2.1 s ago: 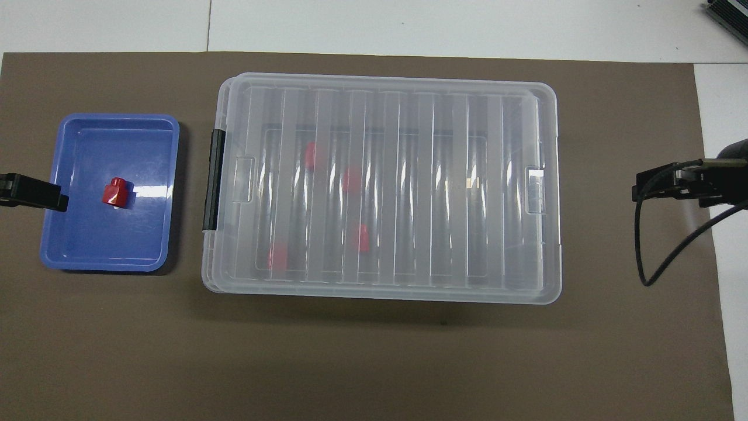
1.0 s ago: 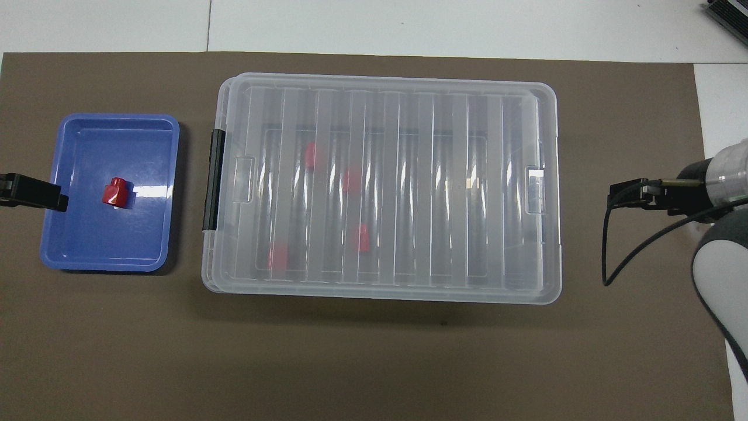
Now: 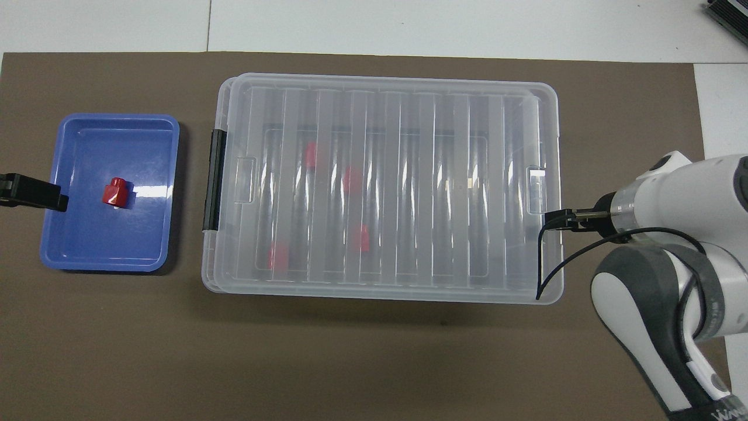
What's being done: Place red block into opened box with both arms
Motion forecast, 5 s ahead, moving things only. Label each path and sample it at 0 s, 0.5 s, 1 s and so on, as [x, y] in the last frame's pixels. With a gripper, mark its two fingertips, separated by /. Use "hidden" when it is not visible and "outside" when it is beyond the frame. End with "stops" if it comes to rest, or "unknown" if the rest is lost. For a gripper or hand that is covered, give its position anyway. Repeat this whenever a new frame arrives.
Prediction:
clear ribbed plastic lid: [388, 187] [413, 188] [486, 192] [505, 193] [517, 193] stops
small red block: [115, 193] [115, 193] [115, 193] [115, 193] [115, 193] [115, 193] [115, 193] [115, 193] [116, 191] [113, 180] [133, 168]
robot's left gripper: [59, 203]/outside [59, 203]/outside [59, 203]/outside [59, 203]/outside [51, 197]/outside [66, 185]/[13, 188] [136, 204]/[94, 204] [138, 205]/[97, 203] [125, 204]/[109, 203] [120, 191]/[104, 194] [169, 154]/[153, 166]
robot's right gripper: [600, 225]/[551, 224] [636, 226]/[587, 226] [696, 228]/[645, 232] [723, 230]/[671, 237] [726, 231]/[674, 237] [738, 223]/[683, 227] [708, 210]/[648, 200] [728, 196]/[663, 179] [720, 197]/[657, 180] [717, 201]/[654, 185] [717, 201]/[654, 185]

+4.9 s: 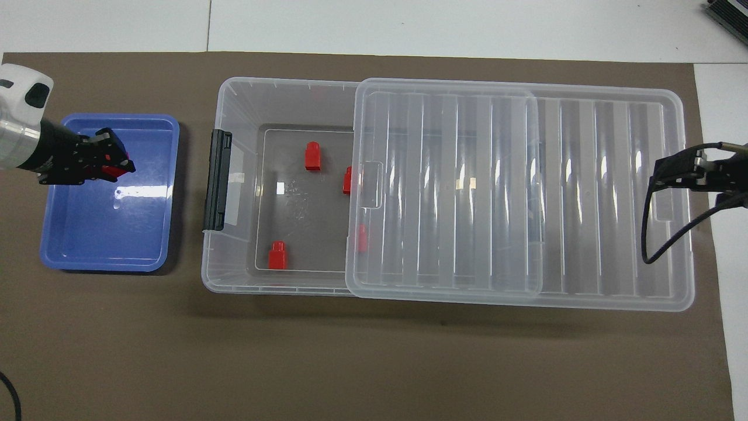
clear ribbed plastic lid: [519, 193] [519, 193] [519, 193] [519, 193] [519, 193] [518, 193] [493, 192] [437, 189] [402, 188] [386, 187] [377, 187]
small red block: [112, 167] [237, 174] hidden hidden hidden [296, 203] stops
robot's left gripper: [148, 158]/[132, 169] [253, 169]/[237, 181] [299, 203]/[284, 211] [307, 208]/[293, 214] [310, 204]/[284, 215] [273, 178]/[236, 195] [120, 199]/[51, 205] [72, 223]/[2, 223] [61, 228]/outside [75, 224]/[8, 220] [75, 223]/[7, 219]
robot's right gripper: [717, 201]/[654, 185] [706, 201]/[667, 191] [694, 187]/[694, 187] [718, 191]/[718, 191] [710, 197]/[710, 197] [700, 196]/[699, 196] [663, 188]/[662, 188] [600, 190]/[600, 190] [567, 192]/[567, 192] [552, 190]/[551, 190] [555, 188]/[555, 188]

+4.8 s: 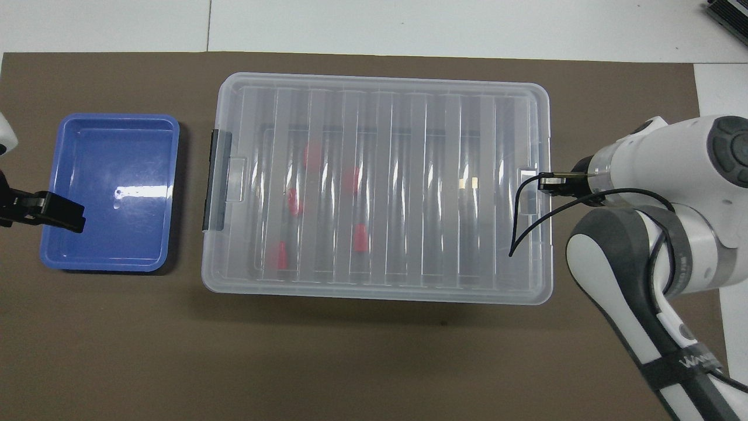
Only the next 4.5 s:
robot's right gripper: [549, 190]/[549, 190] [581, 191]/[581, 191] [679, 187]/[645, 178] [740, 183]/[676, 168] [736, 200]/[670, 185] stops

